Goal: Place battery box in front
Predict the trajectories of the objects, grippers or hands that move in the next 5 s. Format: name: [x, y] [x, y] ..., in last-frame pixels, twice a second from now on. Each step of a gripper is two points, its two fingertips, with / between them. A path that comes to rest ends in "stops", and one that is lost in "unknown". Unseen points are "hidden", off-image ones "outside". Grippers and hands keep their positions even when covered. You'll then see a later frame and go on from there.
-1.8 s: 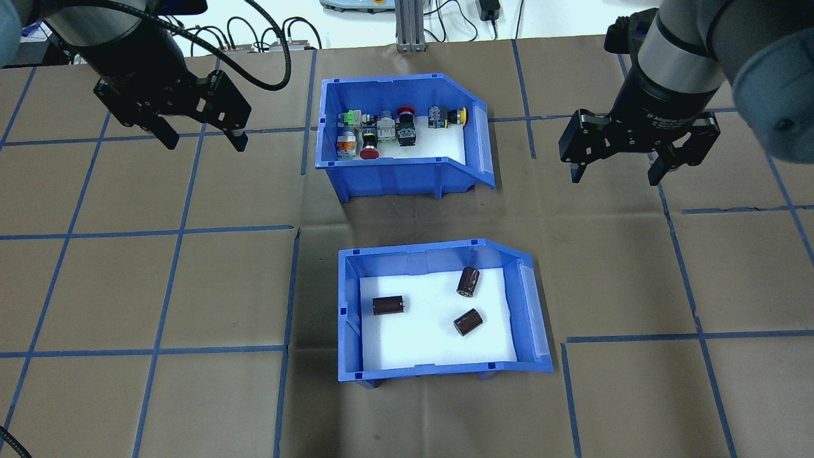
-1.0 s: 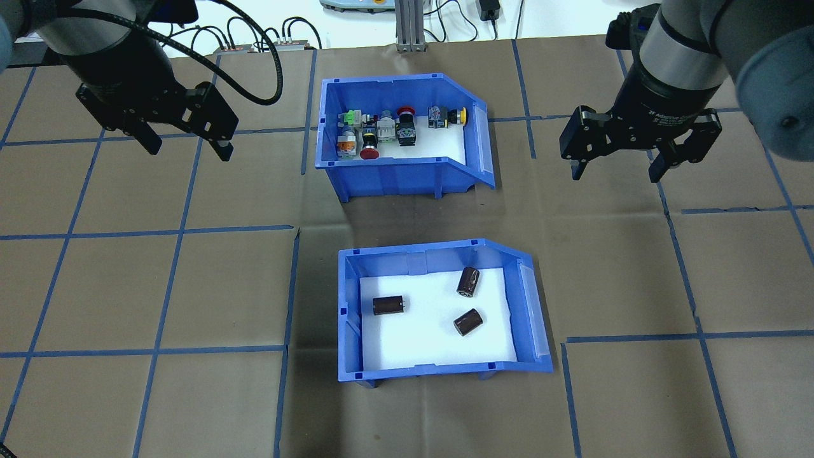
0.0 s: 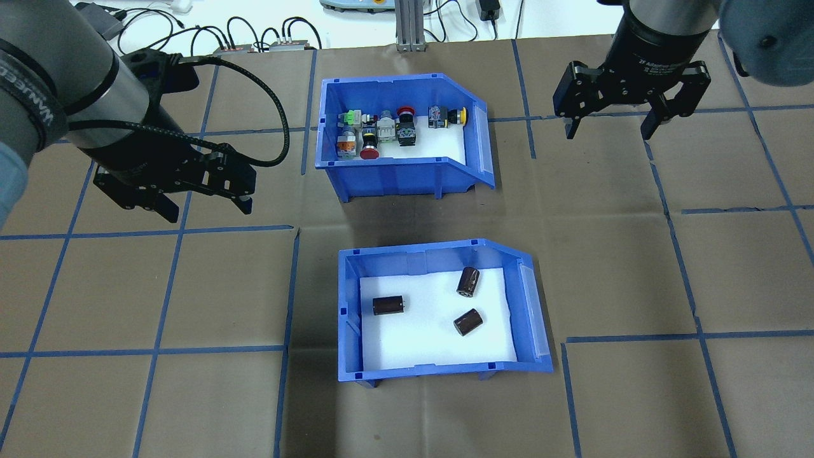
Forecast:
blue bin with black batteries: [441, 310] [441, 310] [441, 310] [441, 310] [441, 310] [441, 310] [441, 310] [450, 315] [425, 306] [393, 293] [378, 281]
blue bin with colored push buttons: [404, 137] [404, 137] [404, 137] [404, 137] [404, 137] [404, 137] [404, 137] [404, 137] [404, 135] [415, 120] [443, 94]
left gripper: [173, 220]/[248, 212] [221, 286]/[288, 244] [303, 342]/[344, 273] [378, 405]/[389, 309] [409, 409]/[406, 317] [417, 409]/[412, 320] [420, 401]/[416, 322] [424, 392]/[420, 349] [399, 379]/[397, 357] [370, 365]/[372, 347] [357, 351]/[357, 333]
right gripper: [568, 137]/[645, 139] [553, 121]/[617, 104] [531, 102]/[577, 68] [453, 118]/[471, 73] [398, 138]/[407, 89] [376, 153]/[382, 102] [370, 177]/[375, 123] [371, 187]/[375, 134] [378, 179]/[380, 144] [395, 157]/[395, 136] [430, 128]/[428, 109]

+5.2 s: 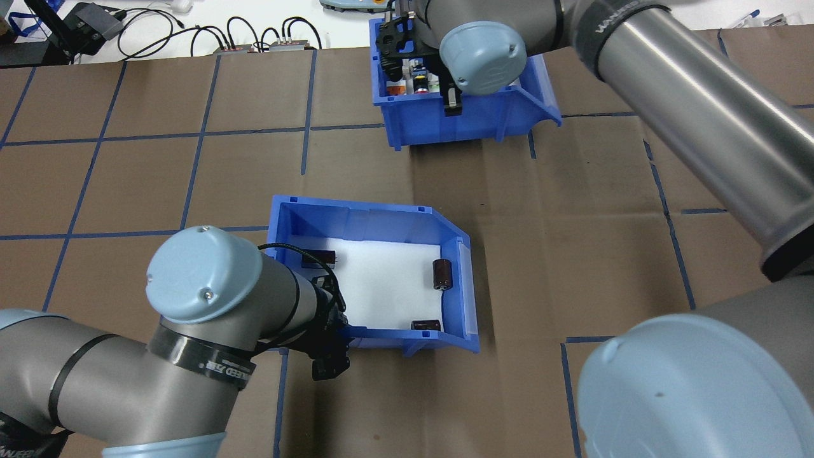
blue bin with black batteries: [373, 274] [348, 234] [360, 188] [382, 150] [409, 130] [424, 127] [428, 135] stops
blue bin with colored push buttons: [463, 80] [568, 55] [620, 65] [645, 101] [655, 157] [651, 204] [641, 237] [604, 263] [547, 271] [500, 276] [467, 279]
left gripper: [351, 342]/[351, 326] [327, 290]/[319, 272] [339, 239]/[329, 221] [363, 197]/[353, 180] [392, 172]/[382, 156] [408, 168]/[397, 151] [410, 171]/[401, 139] [386, 164]/[379, 112] [321, 170]/[344, 117] [238, 184]/[294, 147] [178, 177]/[249, 169]
right gripper: [453, 114]/[450, 95] [579, 86]/[573, 66] [642, 95]/[635, 75] [671, 134]/[664, 113] [685, 194]/[677, 172] [688, 251]/[680, 229] [682, 296]/[676, 274] [635, 334]/[632, 310] [565, 353]/[563, 329] [503, 362]/[502, 337] [466, 366]/[465, 340]

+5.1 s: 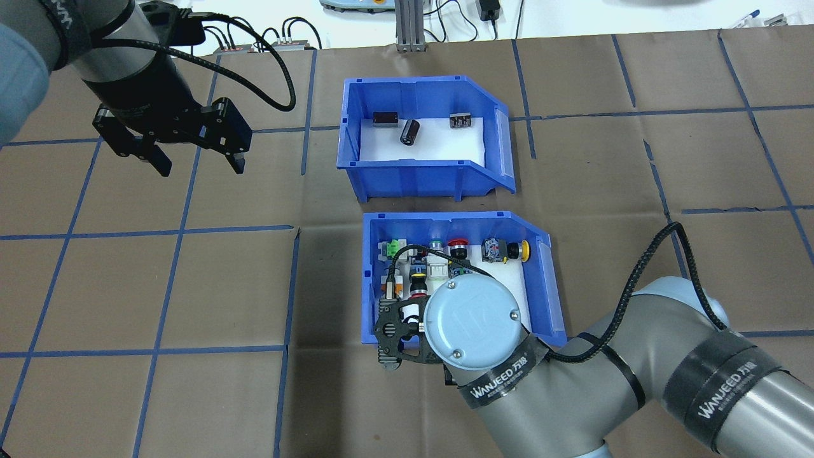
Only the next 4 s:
right gripper: [459, 366]/[458, 341] [464, 367]/[462, 337] [468, 363]/[465, 315] [479, 332]/[475, 271] [512, 265]/[533, 209] [540, 204]/[587, 157] [551, 172]/[618, 150] [569, 148]/[642, 148] [567, 149]/[641, 151]

